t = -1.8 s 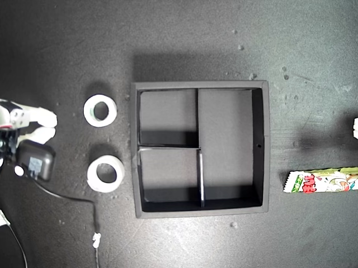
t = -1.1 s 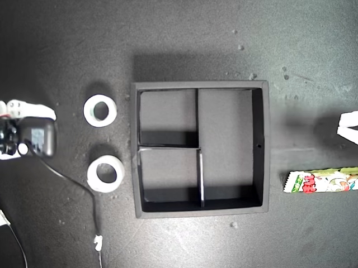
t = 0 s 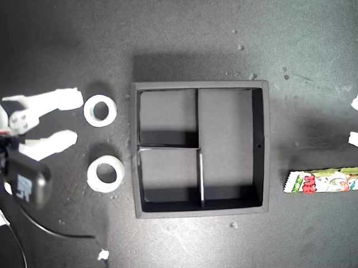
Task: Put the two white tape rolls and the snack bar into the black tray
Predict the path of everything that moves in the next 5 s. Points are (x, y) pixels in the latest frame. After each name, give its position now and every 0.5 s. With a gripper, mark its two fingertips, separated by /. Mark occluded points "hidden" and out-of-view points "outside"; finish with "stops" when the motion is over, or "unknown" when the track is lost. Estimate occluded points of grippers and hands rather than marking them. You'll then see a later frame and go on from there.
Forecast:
small white tape roll: (100, 111) (100, 111) (100, 111) (99, 109) (93, 110) (95, 111) (105, 115) (116, 120) (121, 120) (138, 125) (152, 150)
green wrapped snack bar: (341, 180) (341, 180) (341, 180) (341, 180) (341, 180) (342, 184) (338, 171) (334, 154) (305, 138) (293, 160) (257, 171)
robot's left gripper: (75, 134)/(78, 113) (87, 142)/(92, 122) (91, 140)/(96, 120) (92, 137)/(97, 118) (92, 124)/(92, 119) (95, 125)/(95, 123) (95, 126)/(96, 124) (113, 136)/(114, 134) (117, 135)/(117, 133) (133, 139)/(133, 137) (147, 162)/(148, 160)
robot's right gripper: (347, 139)/(349, 119) (325, 179)/(321, 156) (333, 191)/(330, 169) (333, 192)/(330, 170) (338, 204)/(337, 179) (331, 199)/(331, 177) (336, 188)/(336, 185) (325, 165)/(324, 162) (285, 133)/(285, 129) (281, 177)/(279, 176) (242, 187)/(240, 187)

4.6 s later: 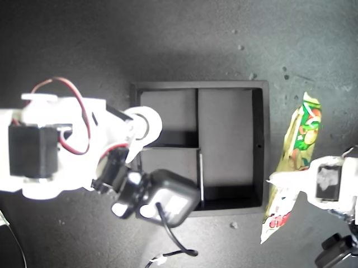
small white tape roll: (142, 126) (155, 154) (167, 175) (173, 180) (168, 183) (163, 185) (158, 187) stops
large white tape roll: hidden hidden (106, 174) (106, 174) (106, 174) (106, 174) (106, 174) (106, 174) (106, 174) (96, 169) (94, 149)
green wrapped snack bar: (292, 166) (255, 171) (246, 170) (245, 171) (234, 165) (223, 160) (215, 155) stops
robot's left gripper: (137, 139)/(137, 137) (148, 167)/(148, 165) (160, 187)/(161, 185) (163, 194)/(164, 192) (156, 195)/(157, 192) (153, 195)/(158, 177) (119, 183)/(122, 163) (97, 191)/(99, 173) (106, 206)/(108, 189) (106, 187)/(106, 179) (82, 158)/(82, 156)
robot's right gripper: (276, 180)/(274, 180) (237, 187)/(234, 187) (230, 188)/(227, 188) (231, 193)/(228, 193) (231, 193)/(228, 193) (234, 192)/(208, 191) (268, 161)/(242, 148) (347, 131)/(345, 114) (354, 156)/(354, 156) (348, 164)/(348, 164) (338, 170)/(338, 170)

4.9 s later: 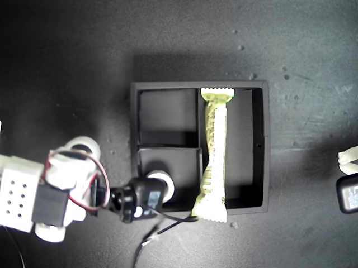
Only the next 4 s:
large white tape roll: (82, 155) (144, 125) (153, 122) (167, 125) (175, 126) stops
robot's left gripper: (82, 168)/(82, 166) (137, 143)/(137, 141) (145, 139)/(145, 137) (151, 139)/(158, 119) (86, 119)/(86, 117) (58, 129)/(58, 129) (62, 133)/(62, 133) (42, 143)/(42, 142) (42, 142)/(42, 142)
robot's right gripper: (339, 168)/(339, 168) (335, 169)/(335, 168) (335, 169)/(335, 169) (335, 169)/(335, 169) (350, 165)/(350, 165) (342, 140)/(342, 140) (350, 130)/(350, 130) (355, 140)/(355, 137) (355, 138)/(355, 134)

